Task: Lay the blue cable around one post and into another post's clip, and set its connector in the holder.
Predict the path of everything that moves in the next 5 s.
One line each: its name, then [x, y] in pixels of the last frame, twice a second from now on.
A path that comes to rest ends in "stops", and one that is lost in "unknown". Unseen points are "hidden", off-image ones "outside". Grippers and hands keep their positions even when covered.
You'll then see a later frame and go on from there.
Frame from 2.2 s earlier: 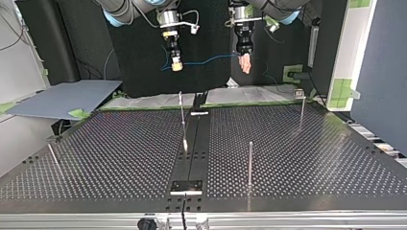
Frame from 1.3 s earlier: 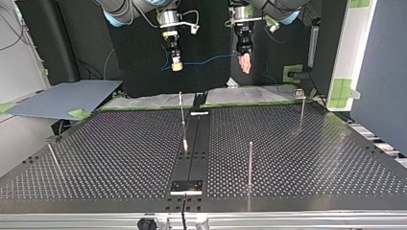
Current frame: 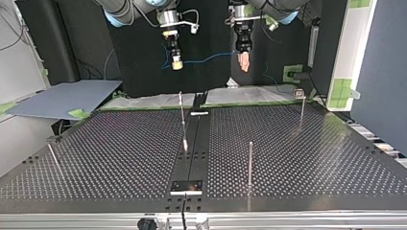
blue cable: [221, 55] [221, 53] [221, 53] [220, 51] [219, 52] [219, 65] [219, 78] [222, 90] [227, 106] [229, 123] [231, 140]
robot's left gripper: [244, 60] [244, 59] [244, 59] [243, 59] [239, 54] [238, 66] [240, 83] [253, 101] [277, 123] [292, 148] [286, 164]
robot's right gripper: [178, 65] [178, 64] [178, 64] [178, 64] [176, 65] [173, 80] [163, 92] [154, 100] [157, 110] [161, 121] [155, 137]

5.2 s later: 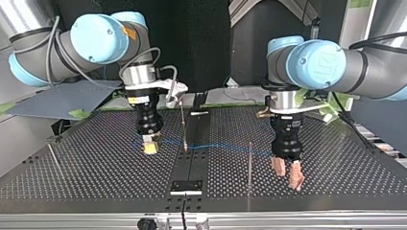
blue cable: [231, 147] [228, 150] [226, 154] [226, 157] [225, 158] [224, 156] [222, 152] [221, 148] [220, 144] [219, 140] [219, 138]
robot's left gripper: [286, 169] [285, 169] [270, 155] [268, 153] [266, 152] [264, 152] stops
robot's right gripper: [154, 143] [149, 161] [145, 175] [146, 161] [139, 151] [131, 140] [137, 121] [136, 99] [133, 80] [133, 63] [133, 64]

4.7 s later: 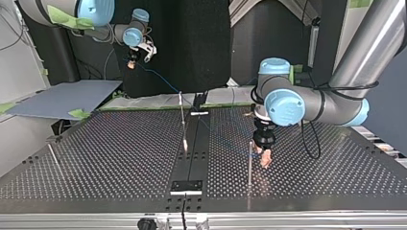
robot's left gripper: [262, 151] [262, 151] [263, 151] [259, 150] [260, 152] [261, 151] [260, 149] [254, 146] [253, 140] [260, 137] [268, 138]
robot's right gripper: [133, 63] [135, 62] [139, 52] [135, 65] [131, 77] [127, 87] [120, 95] stops

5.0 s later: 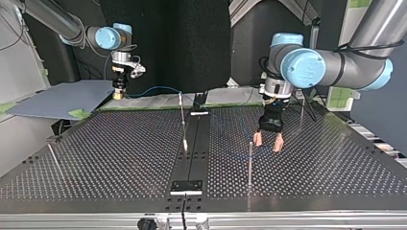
robot's left gripper: [268, 138] [278, 121] [302, 127] [290, 135] [287, 144] [296, 153] [299, 159] [294, 154] [292, 154] [291, 154] [287, 153]

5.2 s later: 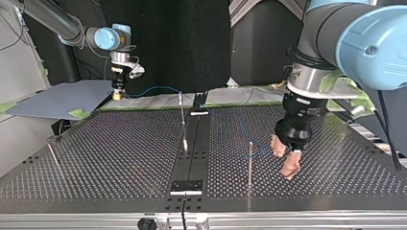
robot's left gripper: [286, 152] [286, 150] [284, 145] [285, 145] [285, 145] [285, 145] [285, 145] [283, 144] [252, 125] [225, 104] [206, 82]

